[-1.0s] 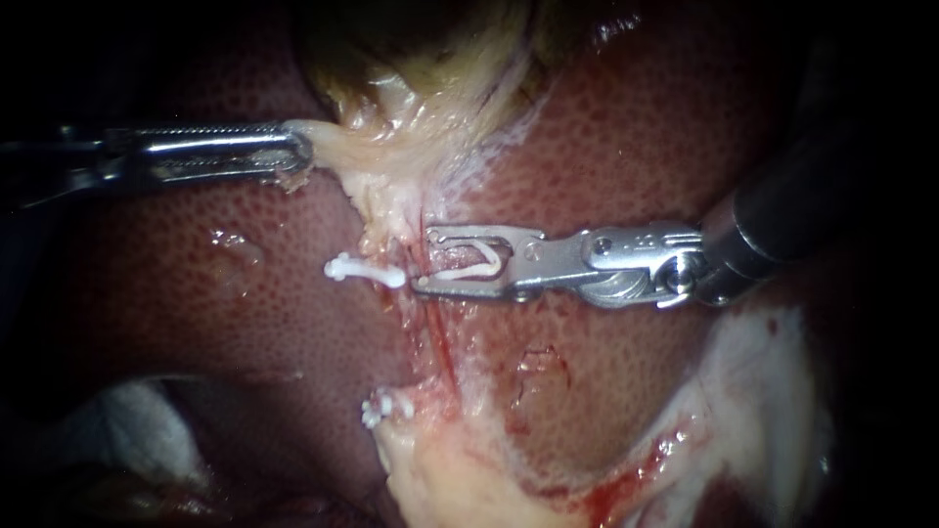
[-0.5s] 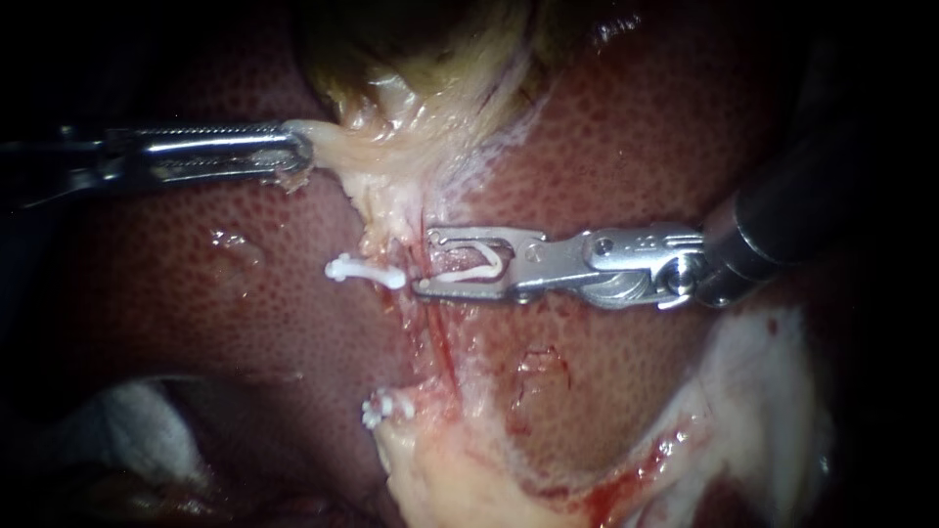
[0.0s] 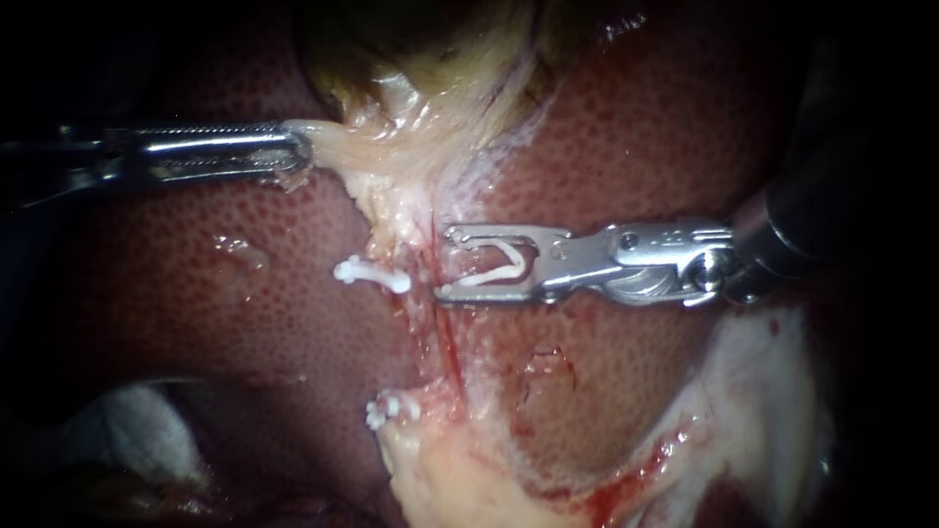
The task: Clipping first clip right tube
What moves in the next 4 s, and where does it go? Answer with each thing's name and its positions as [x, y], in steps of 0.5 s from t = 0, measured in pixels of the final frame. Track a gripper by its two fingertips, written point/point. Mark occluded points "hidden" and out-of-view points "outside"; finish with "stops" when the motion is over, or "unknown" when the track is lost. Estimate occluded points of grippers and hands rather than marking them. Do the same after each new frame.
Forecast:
white surgical clip: [489, 264] [489, 304] [475, 338] [462, 372] [443, 392] [428, 398] [423, 408] stops
right gripper: [445, 232]/[436, 295] [449, 271]/[439, 343] [435, 310]/[428, 377] [422, 350]/[418, 410] [403, 374]/[400, 431] [390, 380]/[388, 434] [384, 392]/[386, 444] [384, 403]/[379, 433] [392, 405]/[386, 434]

